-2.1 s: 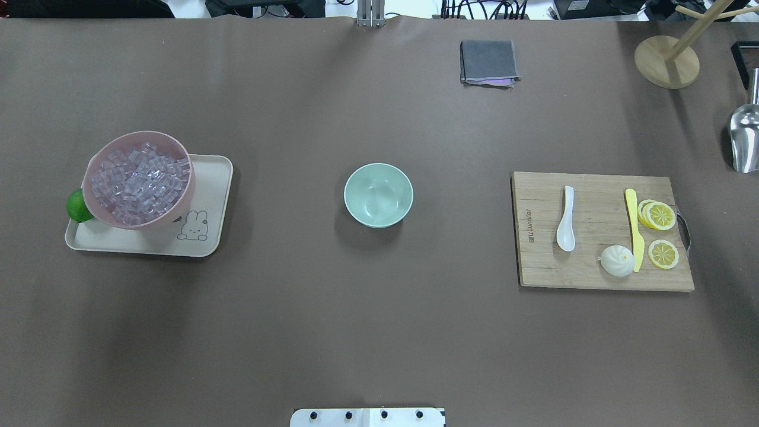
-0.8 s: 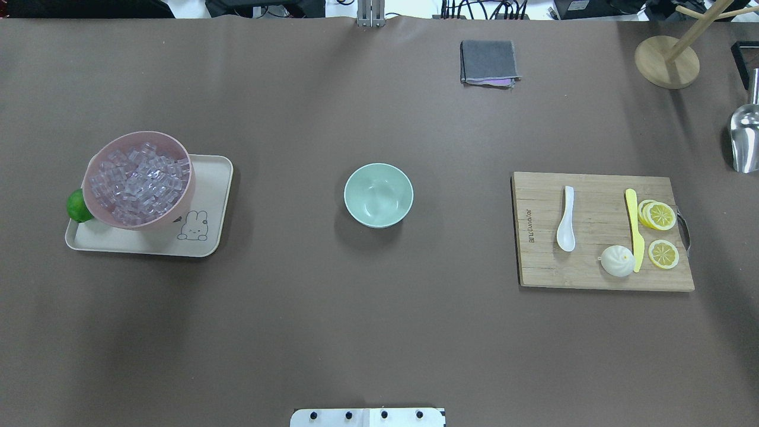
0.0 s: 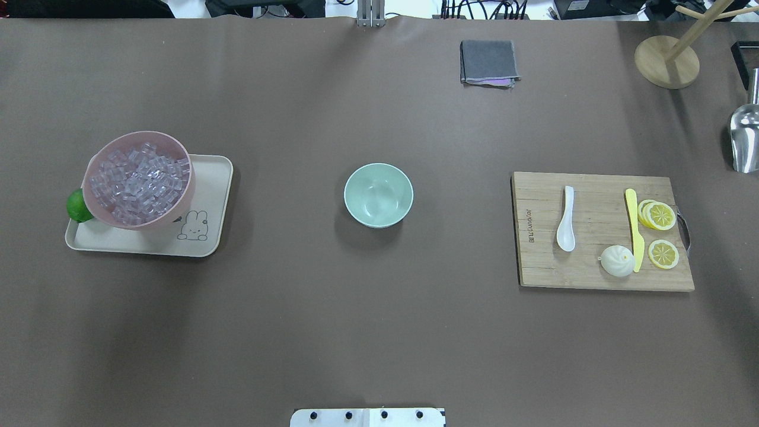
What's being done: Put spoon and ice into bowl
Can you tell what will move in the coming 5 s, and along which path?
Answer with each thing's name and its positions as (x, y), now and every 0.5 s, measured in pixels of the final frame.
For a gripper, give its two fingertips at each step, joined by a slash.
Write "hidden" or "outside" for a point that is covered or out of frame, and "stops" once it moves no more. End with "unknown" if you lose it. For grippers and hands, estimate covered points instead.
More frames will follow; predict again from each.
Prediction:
white ceramic spoon: (567, 222) (567, 222) (567, 222) (567, 222) (566, 222) (566, 223) (553, 219) (500, 199) (452, 180) (414, 160) (398, 160)
robot's left gripper: outside outside outside (3, 123)/(51, 124) (51, 124)/(99, 124) (62, 123)/(109, 124) (64, 122)/(112, 123) (86, 128)/(134, 133) (105, 149)/(148, 157) (111, 167)/(146, 174) (114, 172)/(148, 180)
robot's right gripper: outside outside (663, 162)/(708, 165) (587, 190)/(625, 194) (561, 201)/(592, 204) (560, 207)/(579, 209) (554, 203)/(561, 204) (512, 181)/(519, 183) (445, 158)/(452, 161) (412, 136)/(419, 140) (394, 134)/(401, 138)

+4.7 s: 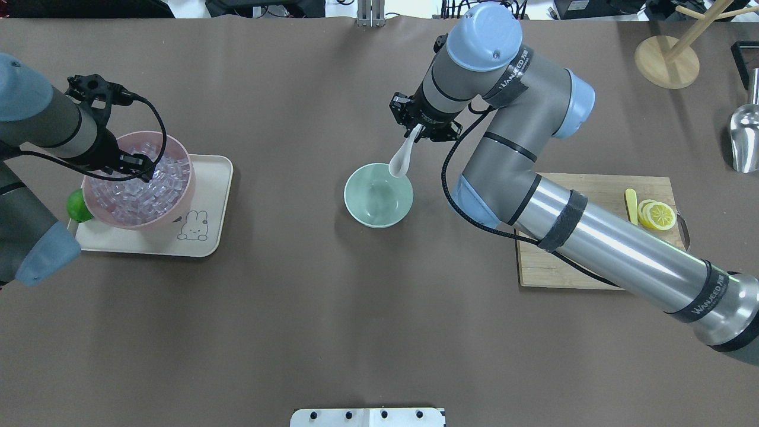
white ceramic spoon: (403, 153) (394, 165) (384, 177) (381, 186) stops
clear ice cube: (152, 179) (152, 179) (152, 179) (152, 179) (172, 163) (262, 167) (342, 173) (360, 195) (368, 215) stops
robot's left gripper: (113, 171)/(147, 178) (116, 174)/(148, 181) (125, 179)/(147, 184) (132, 181)/(143, 183) (158, 162)/(169, 165) (254, 158)/(265, 159) (348, 168)/(359, 167) (334, 169)/(362, 168) (230, 139)/(275, 145) (83, 95)/(130, 113) outside
robot's right gripper: (404, 133)/(411, 137) (390, 138)/(397, 142) (387, 142)/(394, 146) (383, 131)/(413, 148) (437, 118)/(477, 141) (524, 135)/(565, 151) (593, 156)/(635, 165) (643, 173)/(686, 178) (676, 173)/(720, 177) (697, 175)/(742, 178) (712, 174)/(757, 175)

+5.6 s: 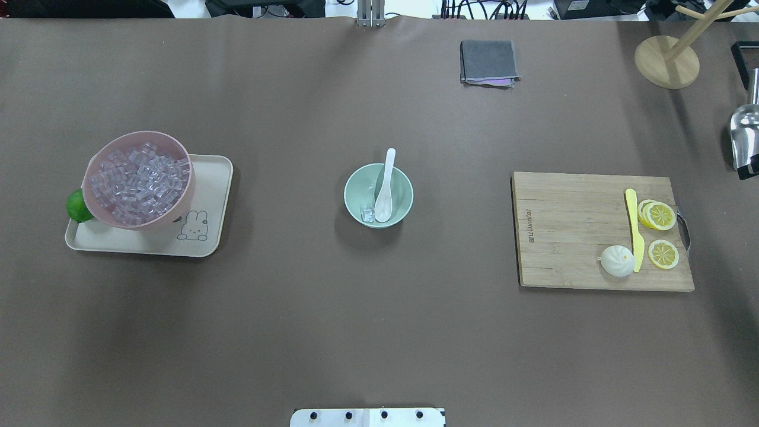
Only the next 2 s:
robot's right gripper: (740, 174)/outside (756, 177)/outside outside outside outside

